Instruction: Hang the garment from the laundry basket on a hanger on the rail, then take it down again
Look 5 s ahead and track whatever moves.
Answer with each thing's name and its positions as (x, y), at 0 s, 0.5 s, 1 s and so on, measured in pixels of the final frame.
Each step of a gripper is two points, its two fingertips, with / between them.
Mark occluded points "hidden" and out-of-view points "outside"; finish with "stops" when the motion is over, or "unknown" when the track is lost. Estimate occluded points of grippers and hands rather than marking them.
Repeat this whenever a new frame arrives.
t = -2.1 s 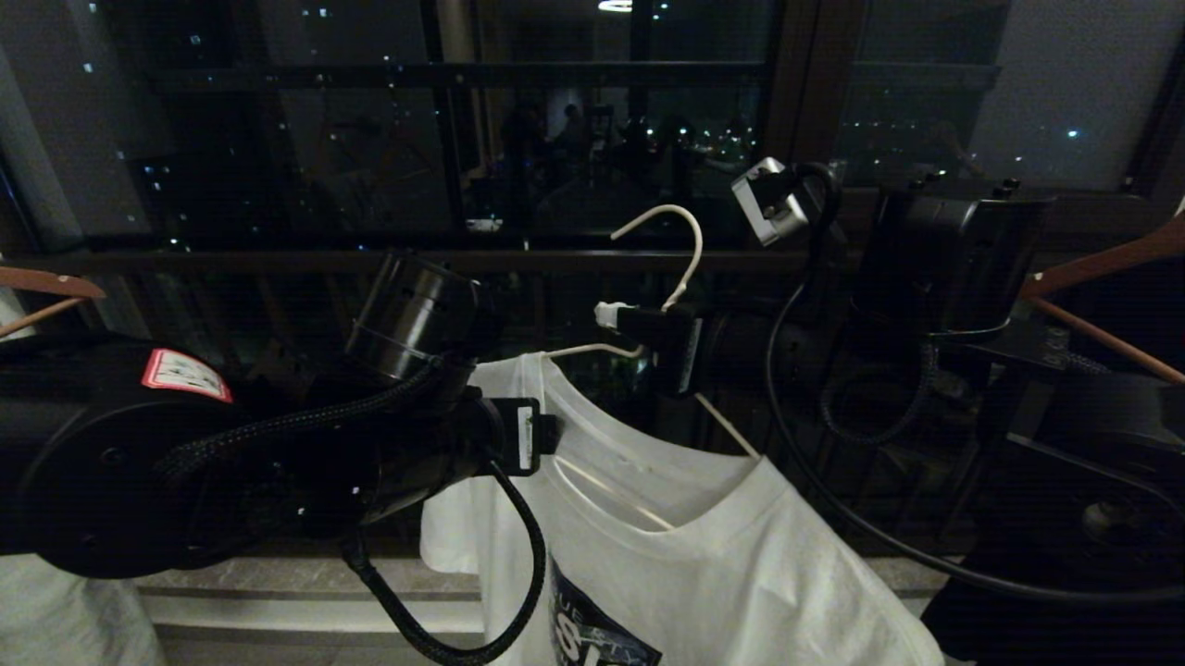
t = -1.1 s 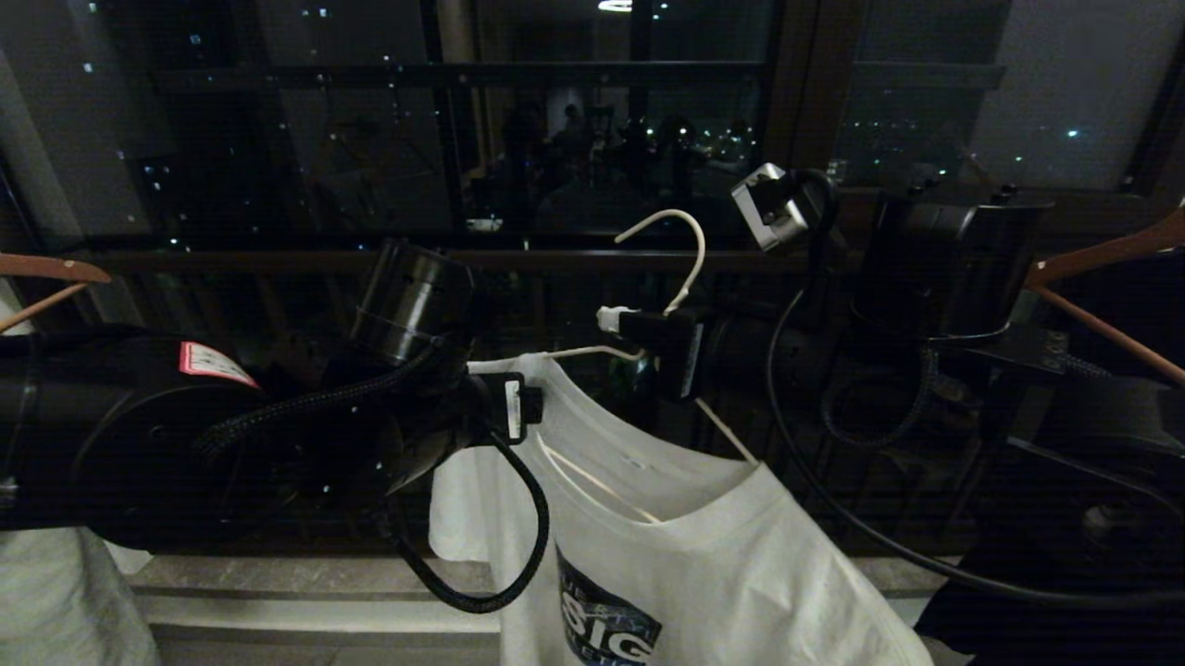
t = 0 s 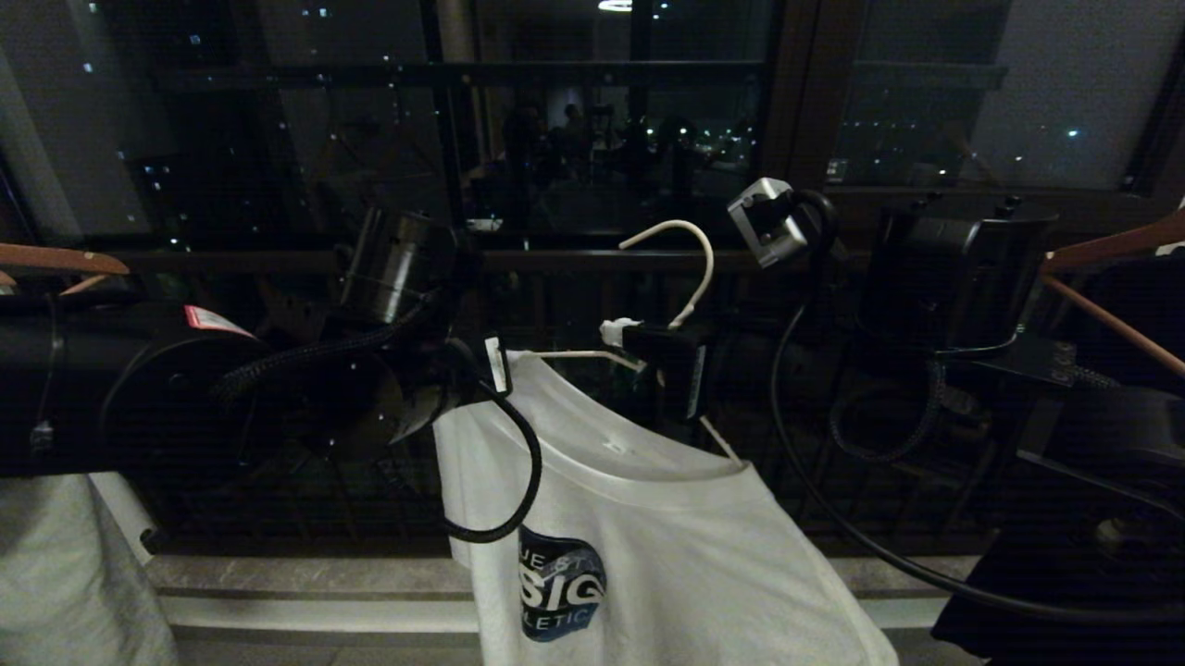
white printed T-shirt: (637, 544) (584, 530) (527, 523) (465, 525) (470, 525) (452, 515) (439, 507) (458, 506) (453, 499) (447, 492) (439, 483)
white wire hanger: (635, 414) (592, 410) (543, 433) (483, 500) (480, 514) (460, 508) (450, 502) (469, 495) (465, 490) (461, 485) (455, 479)
robot's left gripper: (463, 361)/(468, 360) (433, 331)/(437, 329) (409, 325)/(413, 323) (411, 328)/(414, 326) (409, 323)/(413, 321) (405, 316)/(408, 314) (400, 306)/(403, 304) (392, 298)/(396, 295) (383, 286)/(387, 283) (379, 279)/(383, 277) (377, 278)/(381, 275)
robot's right gripper: (613, 329)/(619, 327) (623, 329)/(628, 327) (637, 318)/(639, 318) (633, 327)/(634, 326) (603, 389)/(605, 389) (543, 492)/(544, 491) (517, 537)/(519, 536) (507, 549)/(509, 548) (507, 515)/(509, 514) (497, 518)/(498, 517) (498, 527)/(499, 526)

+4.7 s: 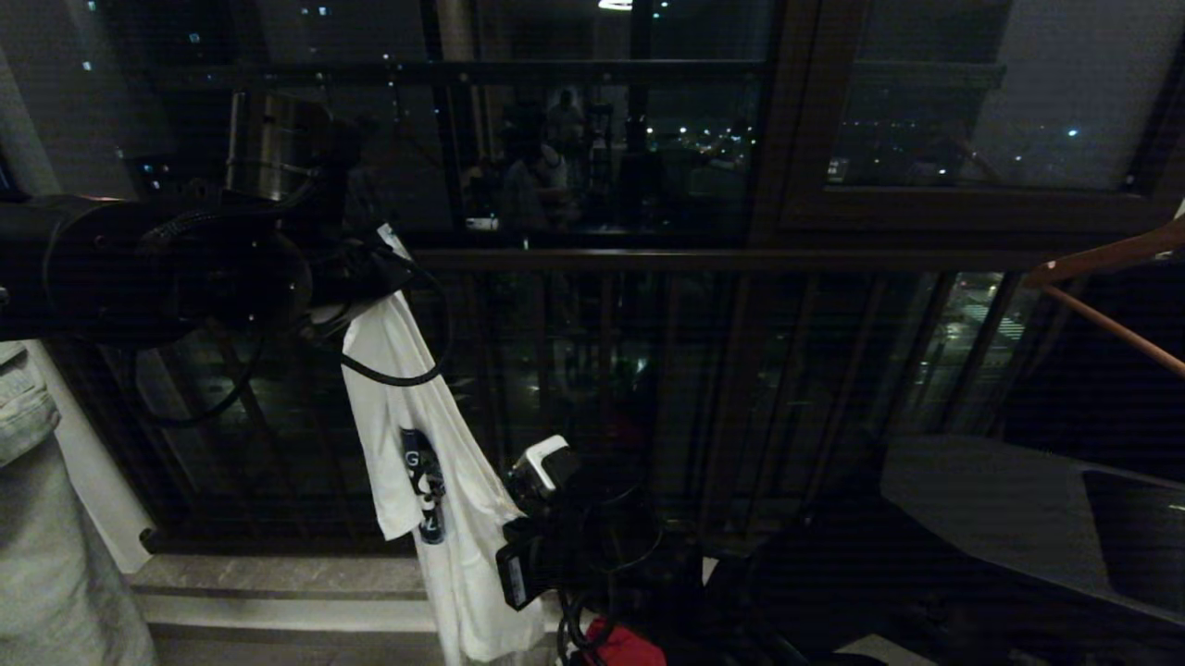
white printed T-shirt: (444, 488) (432, 482) (419, 484) (436, 481) (419, 481) (417, 479) (424, 475) (458, 451) (486, 467) (480, 500) (458, 518)
white wire hanger: (459, 483) (449, 478) (437, 480) (451, 477) (436, 476) (434, 472) (441, 468) (481, 428) (516, 426) (517, 459) (498, 492)
robot's right gripper: (501, 524)/(503, 523) (499, 527)/(501, 526) (501, 548)/(523, 542) (493, 526)/(561, 506) (480, 494)/(560, 478) (486, 504)/(568, 483) (525, 478)/(536, 475) (554, 417)/(560, 417) (614, 394)/(619, 393) (598, 451)/(604, 449) (590, 471)/(596, 467)

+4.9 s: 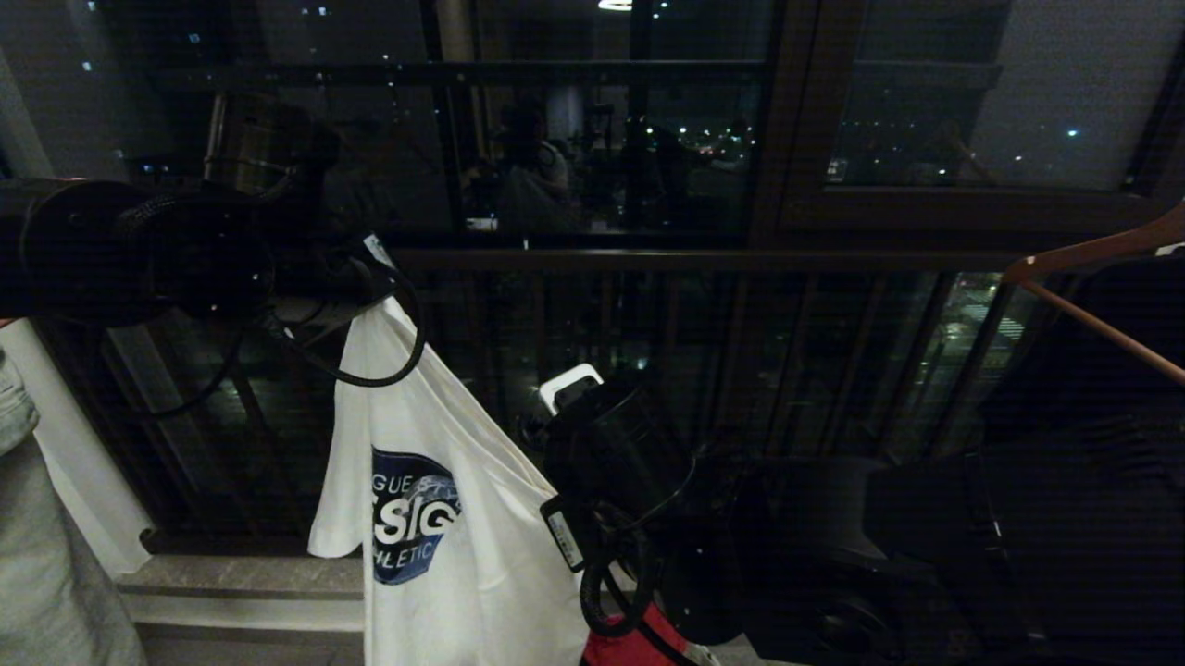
white printed T-shirt: (456, 518) (467, 518) (478, 518) (485, 518) (492, 518) (487, 531) (486, 558) (510, 564) (550, 575) (594, 594) (599, 621)
white wire hanger: (496, 492) (505, 492) (513, 492) (536, 438) (560, 384) (574, 334) (593, 298) (653, 271) (699, 256) (717, 250) (717, 251)
robot's left gripper: (369, 294)/(373, 291) (354, 298)/(358, 296) (358, 307)/(362, 304) (365, 317)/(369, 315) (382, 331)/(386, 329) (425, 361)/(429, 359) (451, 400)/(456, 399) (473, 408)/(478, 407) (544, 427)/(548, 427) (600, 456)/(604, 456) (596, 512)/(607, 513)
robot's right gripper: (588, 471)/(593, 468) (597, 473)/(602, 470) (598, 471)/(603, 467) (598, 416)/(604, 413) (597, 355)/(602, 354) (591, 292)/(596, 293) (612, 261)/(617, 261) (661, 245)/(665, 245) (731, 221)/(736, 221) stops

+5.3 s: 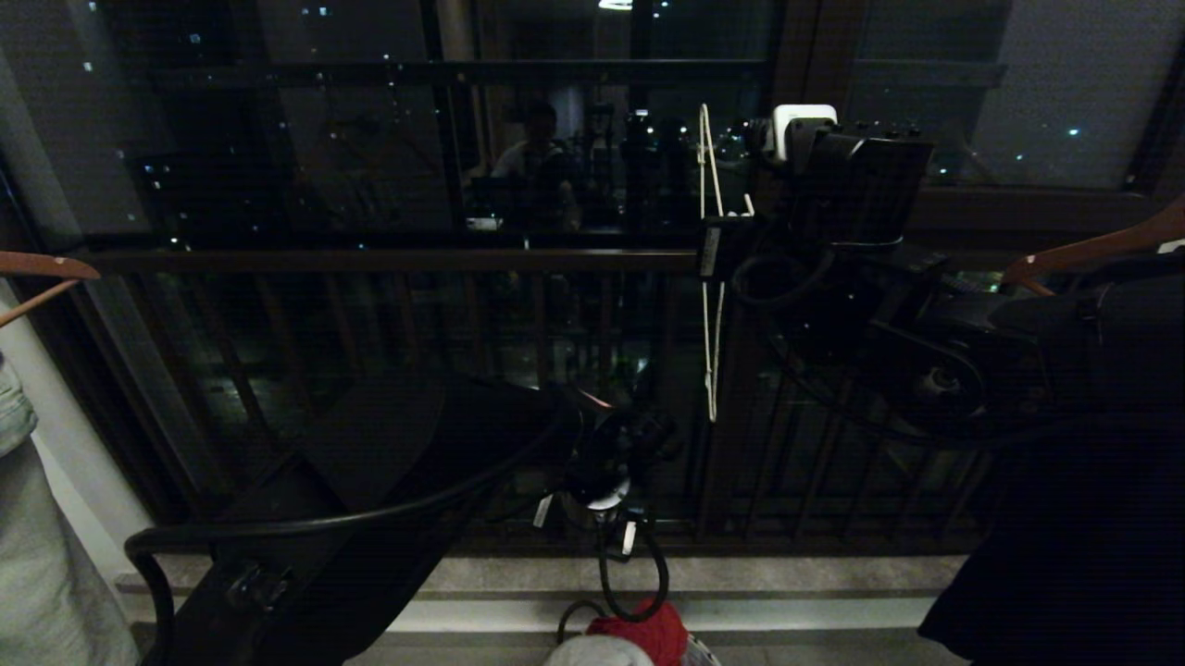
white wire hanger: (717, 253) (696, 285) (675, 331) (654, 379) (608, 417) (569, 446) (544, 461) (515, 465) (507, 457) (504, 446) (499, 433)
robot's left gripper: (562, 535)/(605, 547) (504, 552)/(561, 567) (448, 503)/(451, 503) (478, 449)/(482, 448) (525, 403)/(530, 400) (510, 396)/(551, 367) (500, 407)/(555, 365) (501, 404)/(558, 357) (513, 392)/(540, 369) (524, 382)/(529, 378) (520, 379)/(524, 375)
robot's right gripper: (736, 219)/(740, 219) (713, 249)/(717, 249) (691, 294)/(695, 293) (670, 339)/(674, 338) (617, 364)/(621, 363) (590, 390)/(594, 389) (563, 412)/(568, 410) (542, 425)/(547, 424) (541, 427)/(545, 425) (535, 437)/(540, 435) (514, 454)/(568, 429)

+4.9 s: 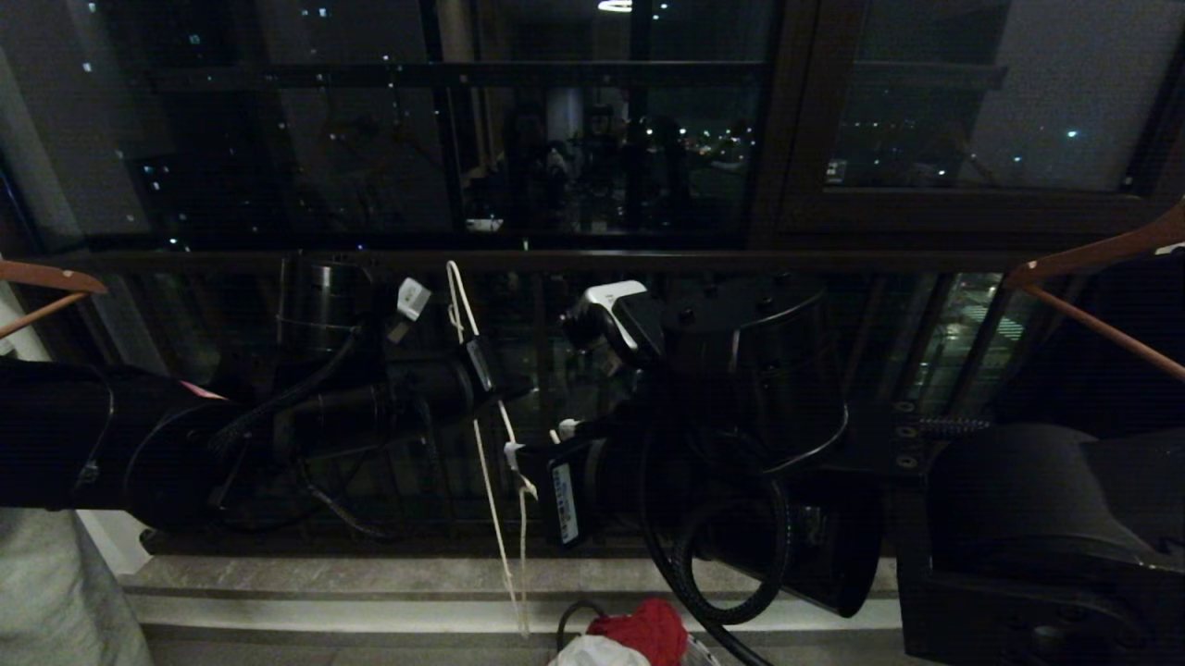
white wire hanger: (502, 437) (483, 411) (464, 386) (446, 357) (438, 343) (440, 346) (443, 355) (448, 361) (452, 365) (467, 370) (481, 378)
robot's left gripper: (522, 381)/(526, 378) (502, 360)/(505, 357) (475, 313)/(478, 309) (457, 281)/(460, 276) (449, 274)/(452, 269) (445, 264)/(448, 259) (451, 268)/(454, 263) (449, 275)/(452, 270) (435, 299)/(465, 252) (431, 337)/(487, 275) (389, 338)/(449, 288)
robot's right gripper: (516, 448)/(563, 428) (528, 479)/(610, 423) (496, 501)/(593, 430) (429, 501)/(538, 433) (421, 509)/(529, 445) (452, 456)/(508, 431) (478, 440)/(482, 438) (478, 441)/(482, 439) (477, 437)/(481, 435) (493, 427)/(497, 425) (499, 435)/(503, 433)

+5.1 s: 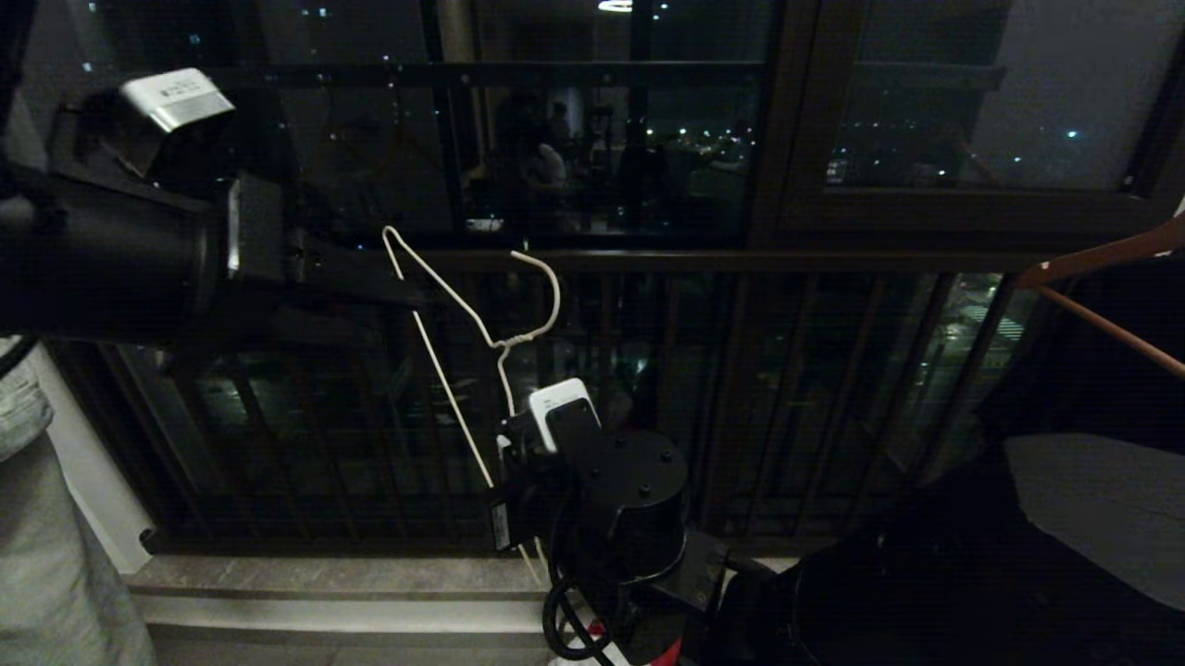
white wire hanger: (485, 381) (552, 367) (639, 287) (651, 219) (642, 203) (630, 192) (620, 213) (664, 236) (715, 253) (720, 290) (744, 314)
robot's left gripper: (363, 330)/(413, 293) (280, 305)/(283, 303) (260, 303)/(262, 301) (257, 280)/(260, 278) (244, 259)/(246, 256) (222, 249)/(224, 247) (215, 245)/(217, 242) (185, 225)/(187, 221) (183, 224)/(184, 221) (209, 281)/(211, 279) (23, 541)/(22, 543)
robot's right gripper: (505, 439)/(509, 437) (579, 432)/(582, 431) (684, 368)/(689, 366) (706, 297)/(711, 295) (691, 259)/(696, 257) (681, 250)/(685, 248) (684, 258)/(688, 256) (676, 261)/(732, 223) (758, 168)/(886, 91) (1053, 3)/outside outside

